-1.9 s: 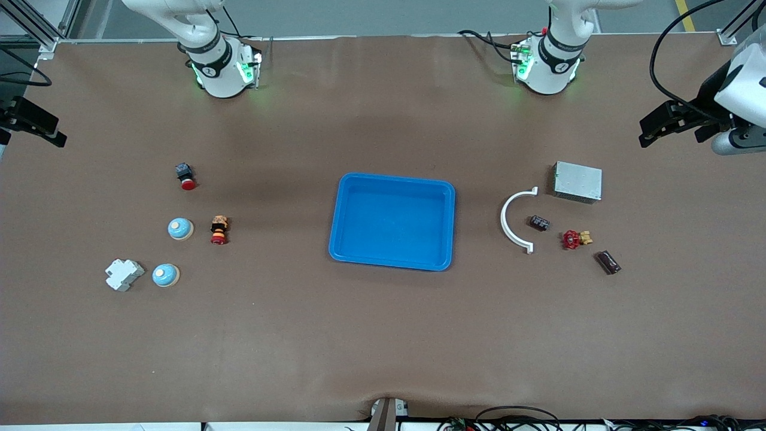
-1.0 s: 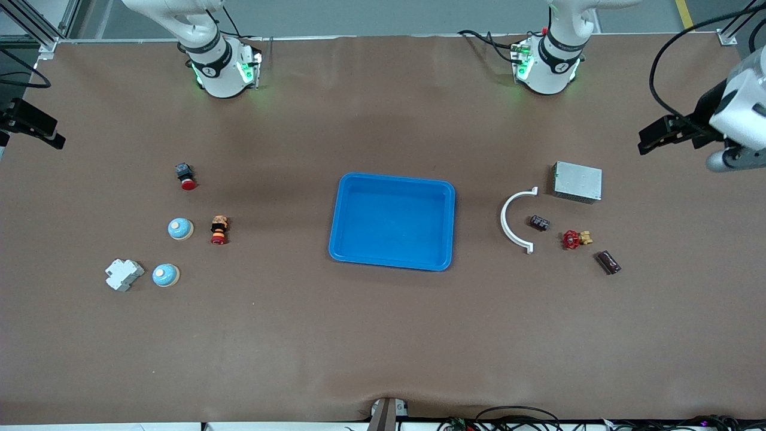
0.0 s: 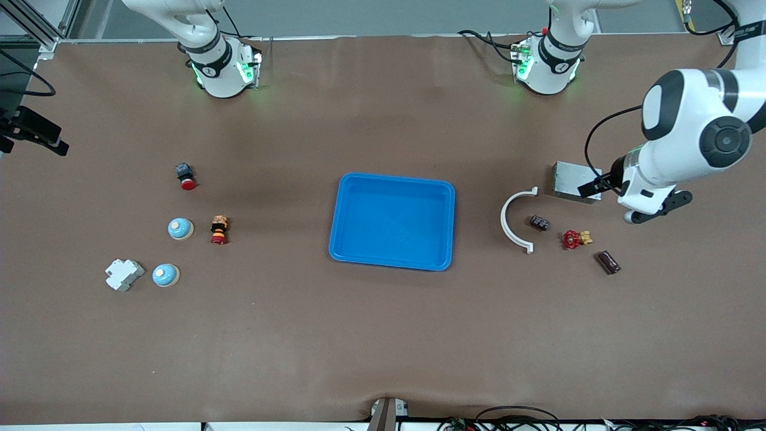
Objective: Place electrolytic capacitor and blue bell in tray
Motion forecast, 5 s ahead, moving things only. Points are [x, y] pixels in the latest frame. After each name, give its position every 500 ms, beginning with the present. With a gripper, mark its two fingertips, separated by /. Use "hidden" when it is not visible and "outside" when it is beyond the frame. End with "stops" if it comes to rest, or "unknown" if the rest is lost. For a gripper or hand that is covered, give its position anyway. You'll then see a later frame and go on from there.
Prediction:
blue bell: [165, 275] [165, 275] [165, 275] [165, 275] [165, 275] [165, 275] [165, 275] [168, 274] [185, 269] [223, 255] [291, 228]
small black electrolytic capacitor: [540, 223] [540, 223] [540, 223] [540, 223] [540, 223] [540, 224] [526, 223] [484, 221] [454, 221] [434, 217] [427, 211]
robot's left gripper: [583, 191]/[616, 177] [567, 206]/[594, 190] [543, 222]/[561, 205] [535, 227]/[549, 209] [533, 229]/[543, 214] [536, 231]/[542, 222] [523, 228]/[529, 218] [476, 224]/[481, 214] [445, 224]/[449, 214] [430, 214]/[434, 205] [427, 219]/[434, 202]
robot's right gripper: [15, 150]/[66, 152] [44, 174]/[91, 176] [95, 212]/[133, 214] [126, 248]/[159, 251] [140, 265]/[172, 269] [145, 270]/[176, 273] [148, 270]/[179, 273] [155, 272]/[176, 274] [170, 270]/[190, 273] [201, 249]/[221, 256] [283, 218]/[301, 229]

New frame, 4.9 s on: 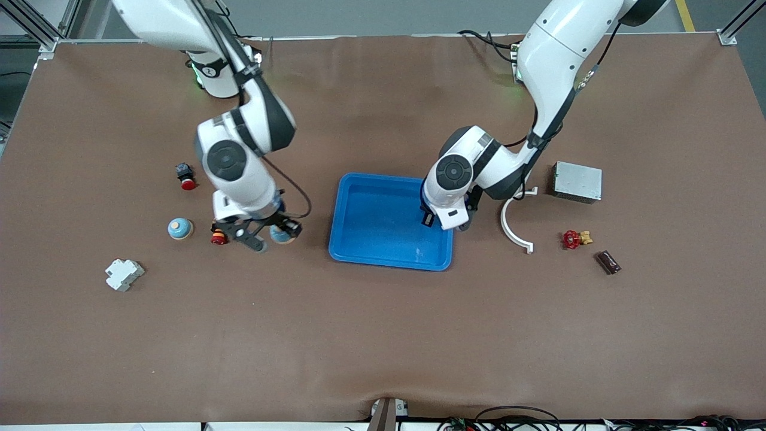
blue bell: [283, 232] [335, 205] [346, 204] [358, 202] [369, 201] stops
dark brown electrolytic capacitor: [608, 261] [608, 261] hidden hidden hidden hidden hidden [604, 264] [607, 267] [600, 259] [587, 252]
robot's left gripper: [427, 215]/[433, 201] [443, 238]/[453, 208] [503, 260]/[514, 228] [554, 270]/[570, 241] [584, 272]/[603, 247] [592, 269]/[613, 250] [595, 266]/[611, 254] [599, 263]/[608, 257] [606, 269]/[615, 262] [601, 261]/[612, 255] [587, 253]/[598, 246]
robot's right gripper: [271, 224]/[290, 234] [326, 195]/[343, 207] [358, 183]/[374, 194] [363, 192]/[378, 203] [361, 192]/[379, 206] [358, 191]/[381, 209] [320, 206]/[349, 222] [218, 239]/[254, 248] [131, 255]/[170, 256] [114, 250]/[148, 249] [125, 238]/[157, 238]

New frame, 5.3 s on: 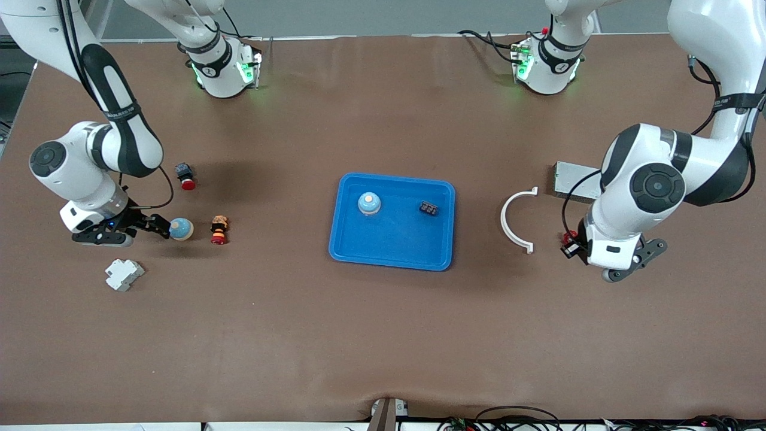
blue bell: [180, 229] [180, 229] [180, 229] [180, 229] [180, 229] [180, 229] [180, 231] [181, 234] [186, 241] [221, 239] [269, 232]
dark brown electrolytic capacitor: [572, 249] [549, 247] [523, 246] [493, 249] [473, 252] [447, 253] [429, 244] [423, 239] [428, 236] stops
robot's left gripper: [573, 250]/[583, 243] [549, 248]/[558, 240] [524, 246]/[533, 237] [492, 248]/[500, 239] [468, 249]/[476, 240] [444, 254]/[449, 244] [424, 241]/[429, 231] [421, 238]/[426, 227] [429, 263]/[440, 234] [471, 269]/[494, 243] [547, 254]/[584, 234]
robot's right gripper: [135, 235]/[166, 236] [153, 229]/[183, 232] [159, 226]/[188, 229] [163, 225]/[191, 228] [162, 225]/[190, 228] [165, 226]/[190, 229] [169, 227]/[187, 229] [167, 233]/[186, 235] [171, 238]/[191, 242] [207, 232]/[228, 239] [261, 219]/[281, 230]

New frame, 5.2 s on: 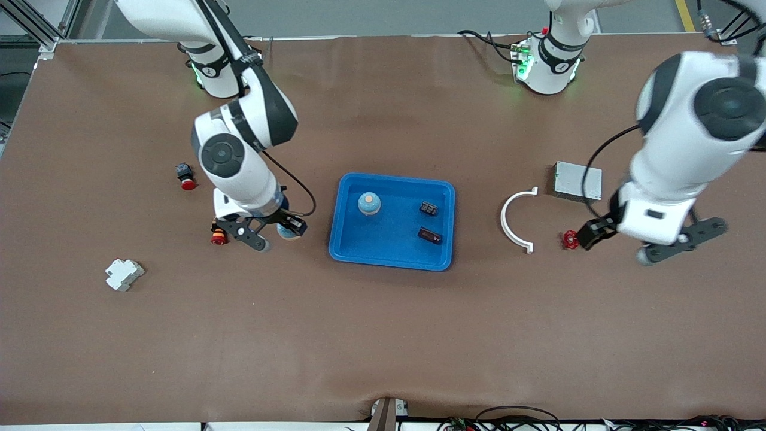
blue bell: [288, 229] [316, 239] [339, 246] [351, 241] [355, 239] stops
robot's left gripper: [587, 246]/[628, 227] [646, 211]/[697, 199] [663, 180]/[717, 173] [655, 160]/[707, 155] [653, 153]/[704, 148] [652, 153]/[703, 147] stops
robot's right gripper: [280, 220]/[298, 231] [308, 230]/[325, 242] [330, 237]/[346, 250] [345, 230]/[360, 243] [351, 224]/[367, 237] [351, 228]/[366, 241] [352, 228]/[367, 241] [352, 228]/[367, 241] [351, 223]/[373, 243] [350, 225]/[372, 244] [340, 236]/[362, 256]

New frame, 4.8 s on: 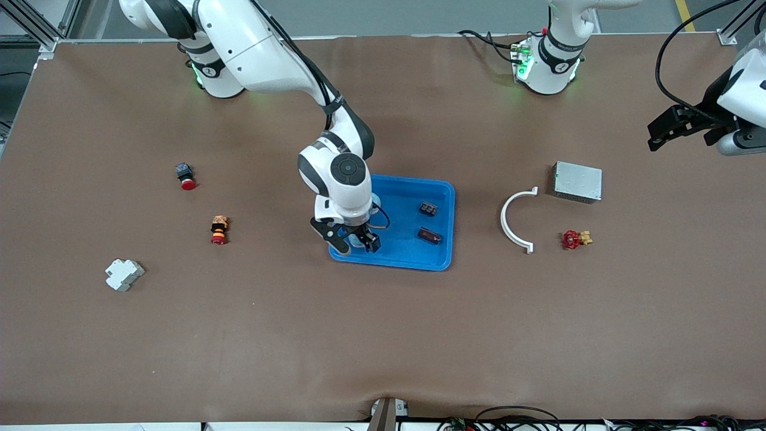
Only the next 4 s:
robot's left gripper: [652, 148]/[703, 142] [645, 146]/[696, 143] [636, 144]/[687, 142] [635, 139]/[687, 137] [635, 139]/[686, 137] [634, 139]/[685, 137] [634, 139]/[686, 137] [636, 138]/[687, 137] [642, 137]/[694, 135]
robot's right gripper: [346, 229]/[368, 248] [330, 246]/[352, 266] [290, 264]/[315, 284] [241, 279]/[270, 295] [166, 278]/[202, 287] [103, 226]/[146, 231] [57, 185]/[103, 187] [28, 170]/[77, 172] [21, 151]/[72, 152]

